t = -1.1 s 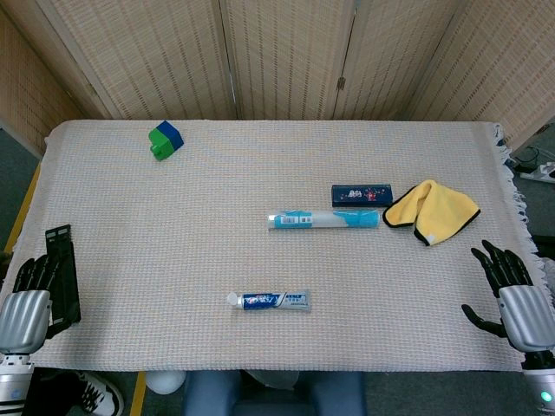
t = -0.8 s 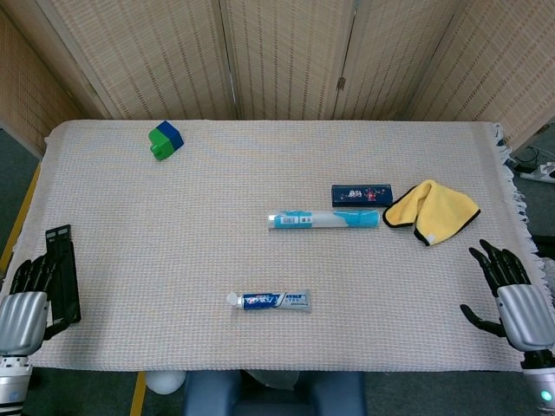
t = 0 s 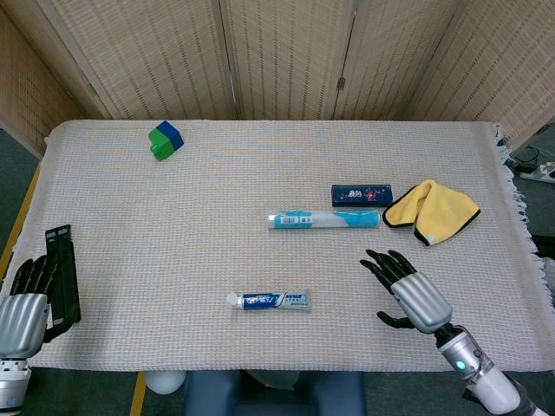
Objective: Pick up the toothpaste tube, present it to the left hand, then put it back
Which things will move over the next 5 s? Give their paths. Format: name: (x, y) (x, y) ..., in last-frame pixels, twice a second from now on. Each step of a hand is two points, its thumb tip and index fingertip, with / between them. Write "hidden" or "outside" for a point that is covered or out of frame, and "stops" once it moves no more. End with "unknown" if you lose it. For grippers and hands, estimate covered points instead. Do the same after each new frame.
blue and silver toothpaste tube: (271, 301) (271, 301) (271, 301) (271, 301) (270, 302) (277, 295) (300, 268) (300, 268) (299, 270) (296, 268) (294, 266)
left robot hand: (70, 315)/(59, 258) (69, 310)/(49, 256) (69, 312)/(50, 256) (68, 312)/(50, 256) (68, 311)/(50, 256) (94, 297)/(92, 248) (166, 285)/(187, 256) (209, 285)/(240, 263) (227, 287)/(260, 271) (226, 289)/(257, 273) (220, 286)/(248, 266)
right robot hand: (378, 313)/(361, 261) (298, 318)/(270, 273) (271, 316)/(247, 280) (268, 311)/(253, 289) (269, 312)/(258, 295) (277, 302)/(265, 288) (303, 275)/(290, 262) (302, 275)/(289, 261) (298, 277)/(286, 263) (295, 275)/(284, 261) (292, 274)/(283, 259)

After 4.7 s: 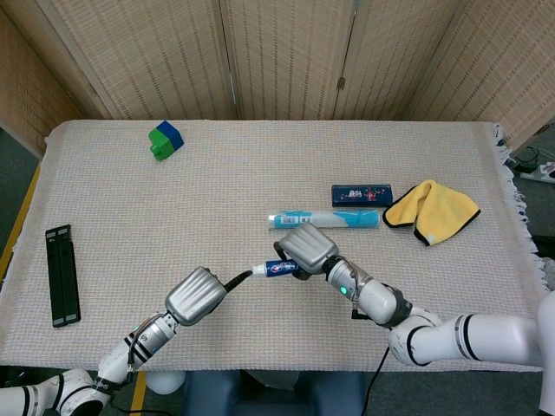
blue and silver toothpaste tube: (295, 266) (293, 266) (274, 283) (249, 288) (232, 289) (225, 289) (229, 288) (258, 284) (281, 283) (276, 286) (274, 287)
left robot hand: (223, 289)/(252, 272) (217, 284)/(243, 261) (202, 280)/(209, 225) (199, 276)/(214, 220) (205, 275)/(226, 222) (217, 280)/(235, 225) (214, 279)/(229, 223) (196, 273)/(204, 218) (176, 270)/(179, 218) (148, 264)/(138, 212) (82, 279)/(73, 231)
right robot hand: (293, 274)/(283, 259) (291, 274)/(283, 258) (272, 291)/(267, 273) (246, 296)/(243, 277) (227, 298)/(225, 278) (220, 298)/(219, 278) (226, 297)/(225, 278) (255, 293)/(251, 276) (283, 284)/(270, 267) (308, 263)/(290, 237) (394, 265)/(379, 233)

